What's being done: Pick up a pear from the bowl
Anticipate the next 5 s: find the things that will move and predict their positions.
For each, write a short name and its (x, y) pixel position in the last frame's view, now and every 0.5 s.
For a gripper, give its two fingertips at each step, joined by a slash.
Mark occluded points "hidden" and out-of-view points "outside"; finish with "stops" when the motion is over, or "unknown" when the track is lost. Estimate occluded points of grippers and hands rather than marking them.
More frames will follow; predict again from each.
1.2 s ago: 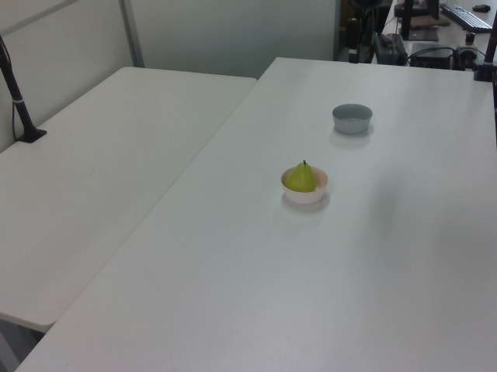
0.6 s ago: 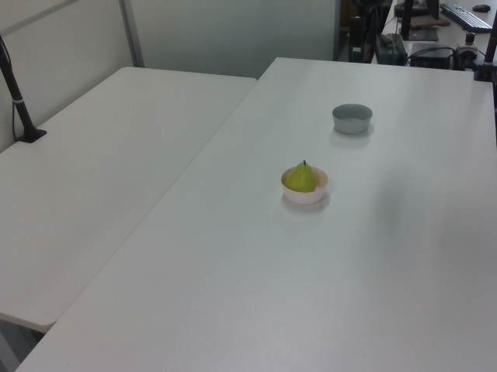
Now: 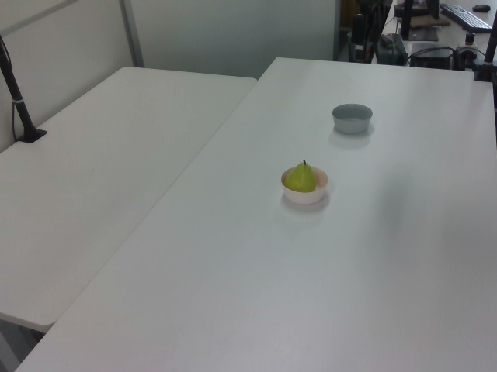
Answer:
gripper: (373, 43)/(361, 59) (368, 49)/(356, 65) (353, 69)/(344, 87) (336, 90)/(327, 108) (327, 115)/(320, 134) (316, 128)/(308, 147) (316, 138)/(306, 158) (313, 146)/(304, 165) (310, 155)/(301, 175) (306, 168)/(298, 187) (305, 173)/(299, 189)

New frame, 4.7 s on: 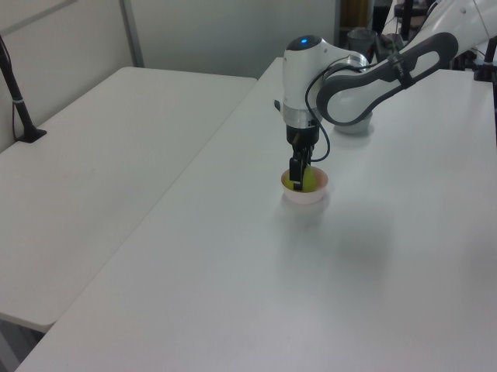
green pear: (301, 180) (301, 180) (303, 170) (310, 149) (317, 134) (327, 120) (328, 130) (326, 143) (326, 148) stops
gripper: (306, 170)/(298, 189) (305, 173)/(299, 189) (305, 165)/(299, 180) (314, 142)/(308, 157) (322, 129)/(315, 143) (332, 112)/(326, 125) (334, 123)/(328, 135) (330, 141)/(324, 154) (329, 133)/(320, 151) (331, 107)/(321, 124) (346, 81)/(338, 99)

